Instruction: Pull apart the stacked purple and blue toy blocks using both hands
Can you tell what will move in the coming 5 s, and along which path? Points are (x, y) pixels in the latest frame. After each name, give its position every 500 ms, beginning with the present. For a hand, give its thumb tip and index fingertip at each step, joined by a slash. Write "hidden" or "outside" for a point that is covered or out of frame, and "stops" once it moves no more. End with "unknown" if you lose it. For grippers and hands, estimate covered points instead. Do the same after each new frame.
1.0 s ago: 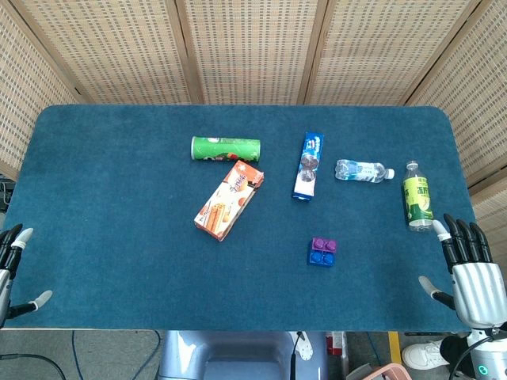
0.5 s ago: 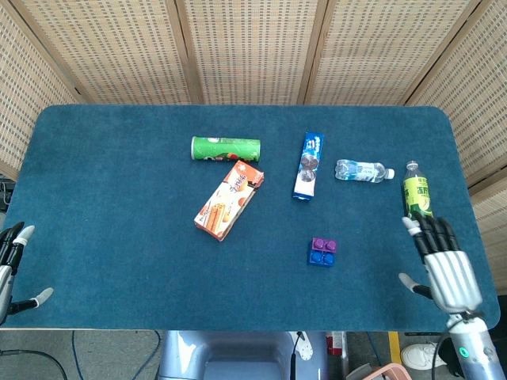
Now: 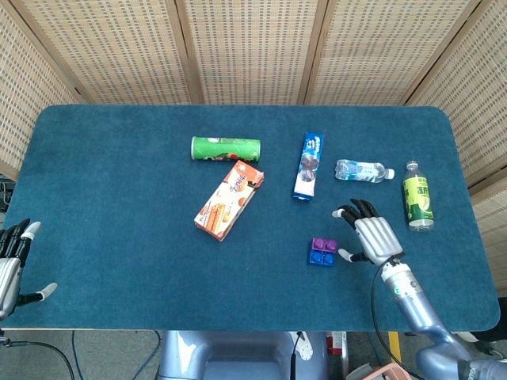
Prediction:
purple toy block: (324, 245) (324, 245) (324, 245) (324, 245) (311, 232) (273, 202) (235, 194) (227, 199) (225, 201) (227, 199) (250, 187)
blue toy block: (321, 254) (321, 254) (321, 254) (321, 254) (306, 240) (263, 211) (224, 205) (215, 211) (213, 212) (216, 211) (177, 197)
left robot hand: (55, 285)/(40, 223) (56, 285)/(40, 223) (55, 283)/(37, 222) (55, 283)/(37, 222) (59, 279)/(44, 217) (105, 246)/(93, 184) (166, 226)/(166, 163) (192, 228)/(196, 166) (207, 230)/(214, 187) (212, 226)/(213, 192) (173, 212)/(173, 180)
right robot hand: (340, 251)/(334, 215) (330, 254)/(325, 230) (326, 253)/(322, 235) (325, 251)/(322, 237) (312, 239)/(310, 223) (276, 210)/(274, 194) (239, 203)/(239, 187) (230, 207)/(230, 192) (228, 209)/(228, 193) (231, 207)/(231, 192) (254, 193)/(255, 178)

